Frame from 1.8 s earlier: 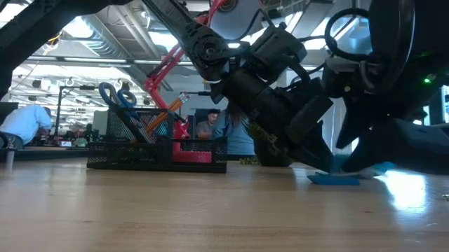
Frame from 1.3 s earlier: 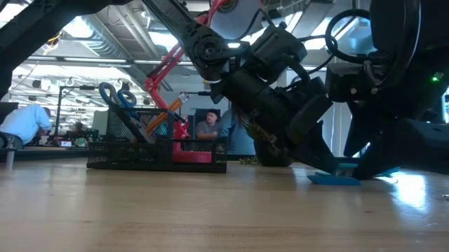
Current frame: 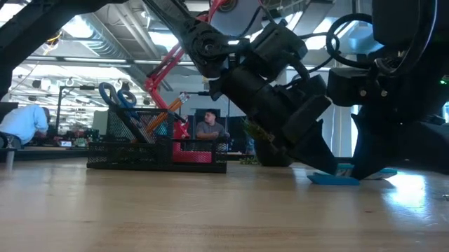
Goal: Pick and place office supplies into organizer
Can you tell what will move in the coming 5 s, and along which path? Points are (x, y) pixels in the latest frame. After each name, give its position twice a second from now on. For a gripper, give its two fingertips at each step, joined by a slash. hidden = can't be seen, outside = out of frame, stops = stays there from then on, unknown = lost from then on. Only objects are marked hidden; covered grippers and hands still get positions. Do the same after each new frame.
blue sticky note pad: (358, 172) (338, 147) (317, 123) (282, 100) (220, 92) (207, 103) (204, 123) (203, 134) (202, 149) (201, 155) (200, 161)
robot's left gripper: (330, 184)/(332, 184) (301, 159)/(305, 160) (271, 98)/(272, 95) (194, 46)/(196, 43) (150, 64)/(149, 61) (145, 72)/(144, 70) stops
robot's right gripper: (363, 180)/(363, 180) (372, 167)/(372, 167) (354, 128)/(354, 128) (279, 88)/(279, 88) (209, 67)/(209, 67) (201, 92)/(201, 92) (199, 105)/(199, 105) (198, 127)/(199, 127) (196, 132)/(197, 131) (194, 133)/(197, 130) (193, 127)/(200, 121)

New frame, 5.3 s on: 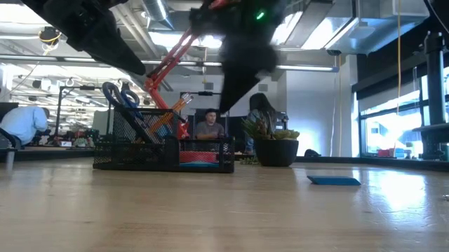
blue eraser: (334, 181) (334, 181) (334, 181) (335, 181) (335, 181) (334, 181) (334, 181) (321, 161) (279, 103) (233, 43) (230, 39)
robot's left gripper: (144, 72)/(144, 70) (143, 73)/(142, 70) (146, 70)/(145, 66) (146, 69)/(146, 65) (147, 69)/(146, 65) (147, 69)/(146, 65) (147, 69)/(146, 65) (147, 69)/(146, 65) (179, 53)/(170, 60) (209, 53)/(203, 69) (214, 33)/(208, 53)
robot's right gripper: (218, 104)/(220, 99) (296, 79)/(289, 81) (359, 150)/(341, 146) (365, 179)/(347, 176) (365, 185)/(347, 180) (361, 185)/(348, 181) (358, 184)/(351, 182) (349, 170)/(344, 168) (285, 77)/(282, 81) (247, 29)/(246, 36) (243, 25)/(243, 32)

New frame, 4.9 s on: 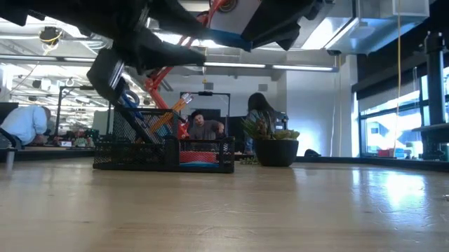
blue eraser: (230, 39) (229, 36) (226, 33) (225, 33) (227, 34) (227, 36) (181, 85) (151, 121) (146, 135) (140, 149) (140, 149)
robot's left gripper: (212, 39)/(206, 59) (219, 28)/(213, 48) (220, 32)/(216, 46) (219, 32)/(217, 41) (218, 35)/(218, 37) (218, 38)/(217, 40) (179, 101)/(178, 102) (135, 128)/(134, 129) (135, 133)/(134, 134) (141, 127)/(139, 129) (155, 114)/(153, 115)
robot's right gripper: (243, 25)/(243, 32) (242, 23)/(241, 30) (239, 19)/(238, 26) (239, 19)/(238, 26) (240, 19)/(239, 26) (292, 63)/(284, 75) (295, 69)/(287, 80) (290, 69)/(283, 80) (289, 68)/(281, 79) (290, 69)/(282, 80) (319, 64)/(305, 78)

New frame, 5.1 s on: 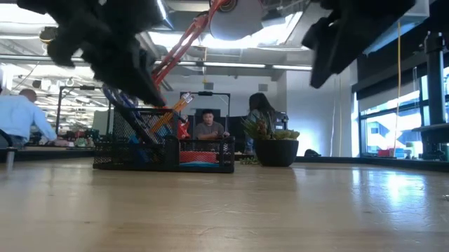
robot's left gripper: (163, 106)/(160, 106) (191, 62)/(187, 60) (192, 62)/(188, 61) (184, 73)/(179, 73) (161, 101)/(155, 102) (157, 105)/(151, 106) stops
robot's right gripper: (333, 57)/(315, 74) (416, 41)/(400, 72) outside outside outside outside outside outside outside outside outside

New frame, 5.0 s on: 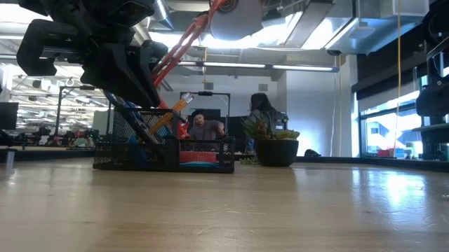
black pen: hidden hidden (352, 41) (296, 21) (271, 22) (264, 20) (261, 20) (260, 22) (258, 23) stops
robot's left gripper: (158, 104)/(152, 106) (159, 103)/(154, 104) (182, 65)/(175, 62) (226, 1)/outside outside outside outside outside outside outside outside
robot's right gripper: outside outside (334, 25)/(339, 29) outside outside outside outside outside outside outside outside

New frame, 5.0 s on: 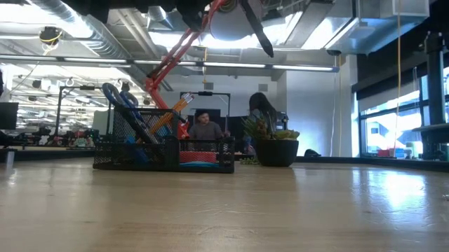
black pen: (255, 24) (254, 26) (247, 30) (239, 36) (201, 53) (163, 73) (156, 98) (155, 107) (151, 115) (145, 123) (142, 126)
robot's left gripper: outside outside outside outside (193, 22)/(192, 20) (163, 43)/(163, 42) (157, 64)/(157, 63) (152, 77)/(152, 76) (152, 77)/(152, 75) (155, 62)/(155, 59) (133, 29)/(122, 20)
robot's right gripper: outside outside outside outside/(249, 10) outside/(273, 27) (253, 4)/(271, 29) (253, 4)/(272, 29) (253, 4)/(271, 29) (253, 5)/(271, 29) (253, 5)/(271, 29) (293, 26)/(308, 56)

